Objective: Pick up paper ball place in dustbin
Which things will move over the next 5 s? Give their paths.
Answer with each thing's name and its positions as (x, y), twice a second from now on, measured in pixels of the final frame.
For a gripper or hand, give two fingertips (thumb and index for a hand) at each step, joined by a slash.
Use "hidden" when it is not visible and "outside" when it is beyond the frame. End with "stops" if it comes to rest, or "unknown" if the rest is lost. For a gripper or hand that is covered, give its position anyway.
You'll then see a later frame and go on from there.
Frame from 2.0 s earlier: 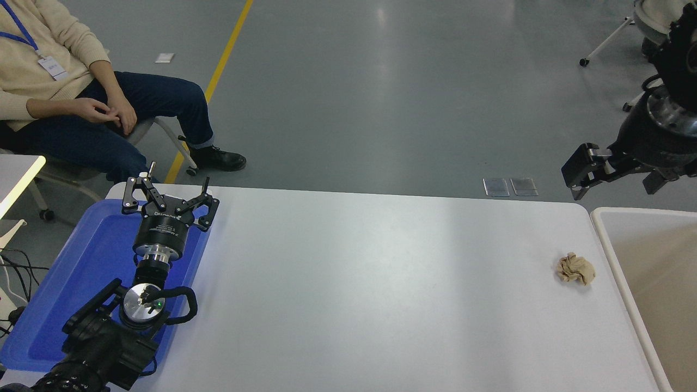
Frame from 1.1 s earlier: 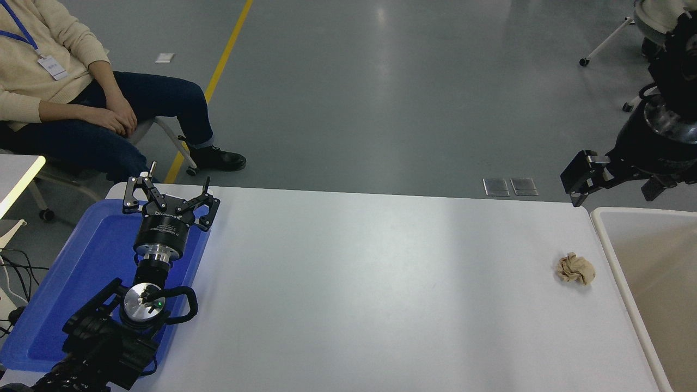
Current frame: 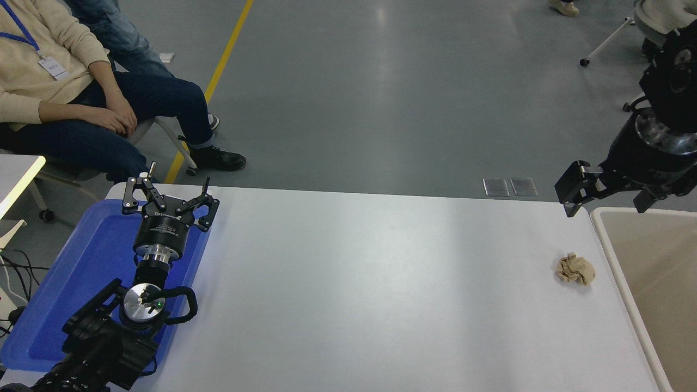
crumpled brown paper ball: (575, 269) (575, 269) (575, 269) (575, 269) (575, 269) (573, 269) (571, 268) (565, 267) (569, 266) (585, 263) (593, 256)
seated person's left hand (as seen): (119, 115)/(126, 130) (119, 115)/(126, 130) (119, 115)/(126, 130) (119, 115)/(126, 130) (119, 115)/(126, 130) (119, 115)/(126, 130) (119, 115)/(126, 130) (119, 115)/(126, 130) (119, 115)/(126, 130) outside (93, 142)/(98, 160)
robot's right gripper: (571, 213)/(637, 210) (567, 227)/(625, 233) (577, 239)/(631, 247) (568, 250)/(616, 260) (564, 253)/(609, 266) (560, 254)/(601, 269) (560, 254)/(599, 269) (570, 263)/(578, 266) (569, 277)/(569, 277) (593, 266)/(593, 266) (605, 267)/(605, 267)

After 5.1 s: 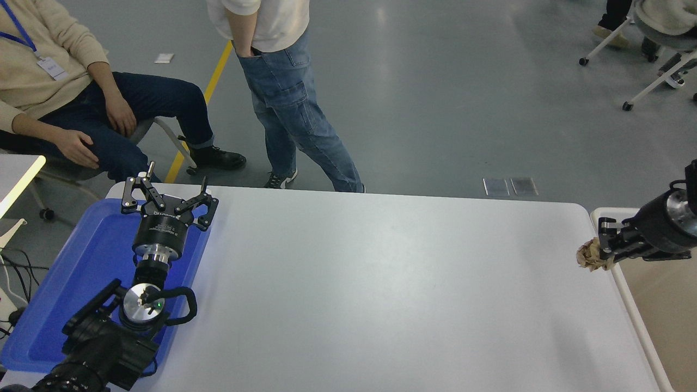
crumpled brown paper ball: (595, 255) (614, 212) (626, 155) (636, 140) hidden hidden hidden hidden hidden hidden (693, 293)
walking person's hand: outside outside outside outside outside outside outside outside (415, 52)/(405, 62) (515, 108)/(511, 121) (629, 162)/(624, 174)
robot's right gripper: (607, 260)/(607, 260) (630, 208)/(630, 208) (640, 140)/(640, 140) (684, 144)/(684, 144) outside outside outside outside outside outside outside

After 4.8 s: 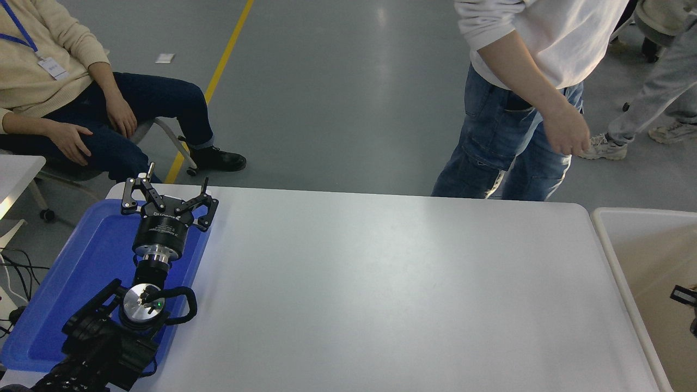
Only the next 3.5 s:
walking person's hand: (589, 139)/(586, 152) (695, 200)/(687, 211) (694, 266)/(684, 275) outside outside outside outside outside
robot's right gripper: outside (694, 285)/outside outside outside (644, 221)/(673, 258) (575, 158)/(563, 199) (544, 145)/(516, 180) (553, 150)/(521, 181)

